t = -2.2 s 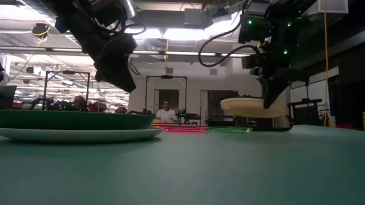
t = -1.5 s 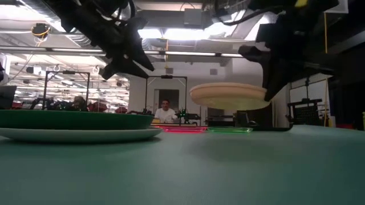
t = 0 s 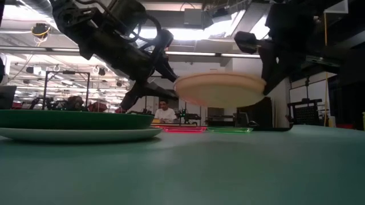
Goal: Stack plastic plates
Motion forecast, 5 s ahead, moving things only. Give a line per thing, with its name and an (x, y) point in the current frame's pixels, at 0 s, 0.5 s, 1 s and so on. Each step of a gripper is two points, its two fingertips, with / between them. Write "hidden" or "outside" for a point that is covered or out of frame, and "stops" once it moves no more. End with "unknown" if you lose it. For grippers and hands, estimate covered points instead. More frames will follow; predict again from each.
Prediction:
peach plastic plate: (220, 90) (218, 88) (215, 87) (214, 84) (213, 82) (212, 84) (212, 92) (198, 62) (153, 74) (107, 87) (87, 94)
robot's left gripper: (179, 98)/(185, 89) (179, 98)/(185, 88) (179, 97)/(185, 89) (180, 96)/(184, 90) (180, 97)/(184, 90) (180, 96)/(184, 90) (183, 90)/(186, 84) (180, 60)/(182, 53) (150, 61)/(152, 55) (105, 78)/(108, 73) (91, 86)/(94, 82)
robot's right gripper: (261, 94)/(261, 94) (254, 90)/(254, 90) (254, 90)/(254, 90) (255, 90)/(253, 89) (257, 88)/(248, 84) (248, 55)/(239, 53) (251, 58)/(243, 55) (258, 52)/(249, 49) stops

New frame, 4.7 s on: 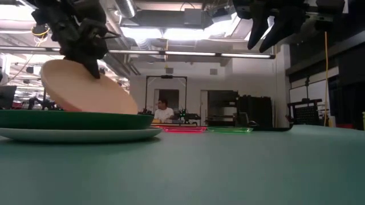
robot's left gripper: (95, 83)/(98, 79) (91, 87)/(94, 83) (88, 88)/(92, 83) (87, 87)/(92, 82) (90, 89)/(94, 85) (94, 88)/(98, 83) stops
robot's right gripper: (258, 51)/(249, 49) (258, 51)/(249, 49) (258, 52)/(249, 49) (258, 52)/(249, 49) (258, 52)/(249, 49) (246, 62)/(240, 59) (239, 75)/(235, 72) (244, 99)/(241, 96) (239, 109)/(237, 106) (242, 126)/(239, 124) (237, 124)/(235, 122)

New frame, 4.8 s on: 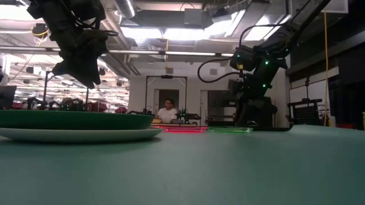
translucent green plate: (230, 130) (230, 130) (230, 130) (230, 130) (229, 130) (229, 129) (216, 118) (200, 104) (185, 90) (154, 61) (125, 60)
robot's right gripper: (238, 124)/(235, 122) (238, 127)/(235, 125) (239, 135)/(236, 132) (239, 135)/(236, 132) (238, 134)/(238, 134) (238, 132)/(238, 132) (240, 123)/(240, 123) (232, 121)/(232, 121) (209, 97)/(209, 97) (182, 55)/(182, 55) (145, 59)/(145, 59)

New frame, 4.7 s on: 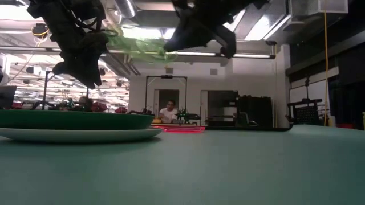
translucent green plate: (140, 47) (116, 69) (91, 91) (79, 101) (76, 104) hidden hidden hidden hidden hidden hidden
robot's left gripper: (95, 88)/(100, 85) (95, 88)/(101, 86) (96, 87)/(101, 85) (99, 86)/(104, 84) (99, 86)/(104, 84) (99, 86)/(104, 84) (99, 86)/(104, 84) (99, 86)/(104, 84) (95, 91)/(100, 91) (92, 109)/(96, 110) (93, 117)/(96, 118)
robot's right gripper: (166, 50)/(166, 50) (136, 74)/(136, 74) (126, 96)/(126, 96) (118, 114)/(118, 114) (115, 111)/(115, 111) (117, 114)/(113, 108) (125, 116)/(120, 111) (141, 78)/(137, 74) (180, 30)/(175, 28) outside (265, 9)/(261, 8)

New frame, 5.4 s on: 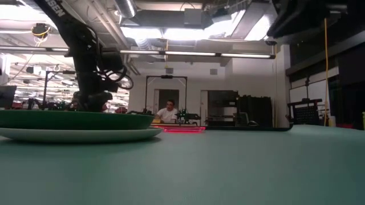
round translucent yellow-green plate: hidden hidden hidden hidden hidden hidden hidden (104, 102) (120, 76) (107, 63) (99, 80)
robot's left gripper: (95, 122)/(98, 123) (93, 128)/(96, 130) (93, 128)/(96, 130) (93, 129)/(95, 130) (93, 129)/(94, 130) (94, 129)/(94, 129) (100, 114)/(100, 114) (113, 89)/(113, 90) (127, 57)/(127, 57) (112, 38)/(112, 38) (105, 66)/(105, 66)
robot's right gripper: (272, 36)/(268, 35) (270, 45)/(266, 43) stops

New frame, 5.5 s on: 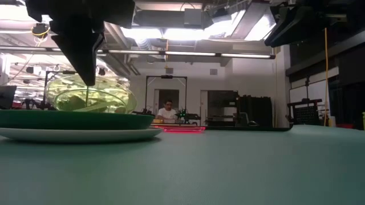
robot's left gripper: (93, 85)/(93, 85) (90, 85)/(90, 85) (91, 85)/(89, 86) (96, 87)/(93, 87) (103, 89)/(99, 90) (112, 88)/(110, 88) (117, 89)/(117, 89) (138, 94)/(142, 95) (154, 96)/(160, 96) (147, 99)/(154, 99) (144, 122)/(150, 123)

